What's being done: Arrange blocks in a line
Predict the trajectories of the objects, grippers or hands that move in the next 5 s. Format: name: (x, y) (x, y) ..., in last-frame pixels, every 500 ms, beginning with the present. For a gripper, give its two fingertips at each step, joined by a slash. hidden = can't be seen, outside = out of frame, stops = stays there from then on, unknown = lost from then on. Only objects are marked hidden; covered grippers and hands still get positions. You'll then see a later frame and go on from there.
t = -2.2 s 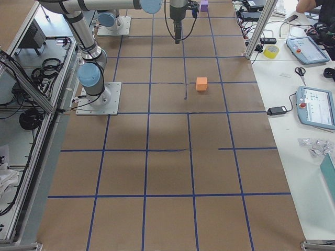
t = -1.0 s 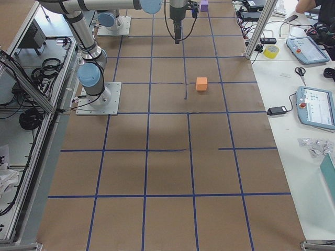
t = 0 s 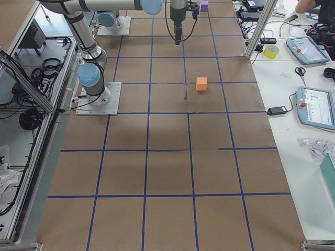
robot's right gripper: (177, 35)/(177, 45) (177, 38)/(178, 48) (180, 45)/(181, 54) (190, 53)/(193, 63) (199, 63)/(202, 73) (202, 74)/(203, 85) (204, 77)/(203, 87) (204, 76)/(204, 86) (203, 76)/(203, 86) stops

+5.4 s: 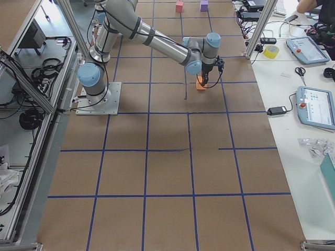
orange block: (202, 83) (201, 73) (201, 63) (201, 55) (199, 52) stops
robot's left gripper: outside outside outside/(180, 0) outside outside/(180, 0) outside/(179, 5) (176, 0)/(177, 7) (178, 3)/(179, 10) (183, 6)/(183, 12) (193, 16)/(192, 23) (200, 31)/(199, 38)
robot's right gripper: (203, 80)/(203, 86) (206, 68)/(206, 74) (203, 55)/(204, 60) (200, 49)/(201, 53) (199, 48)/(199, 53) (198, 48)/(199, 53) (199, 43)/(200, 50) (199, 36)/(200, 44) (196, 35)/(198, 45) (184, 42)/(186, 51) (186, 40)/(189, 49)

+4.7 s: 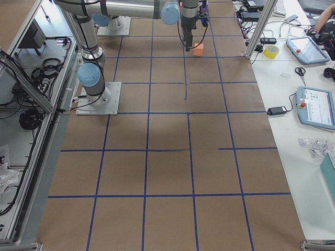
robot's left gripper: (196, 21)/(195, 28) (201, 36)/(199, 43) (201, 45)/(200, 52) (200, 48)/(200, 52) (204, 29)/(206, 32) (200, 3)/(202, 6) outside/(193, 0) (191, 3)/(192, 6) (192, 6)/(192, 9) (192, 8)/(193, 11) (190, 3)/(191, 7)
robot's right gripper: (185, 43)/(187, 52) (186, 38)/(188, 47) (183, 35)/(185, 45) (182, 32)/(184, 42) (180, 32)/(181, 42) stops

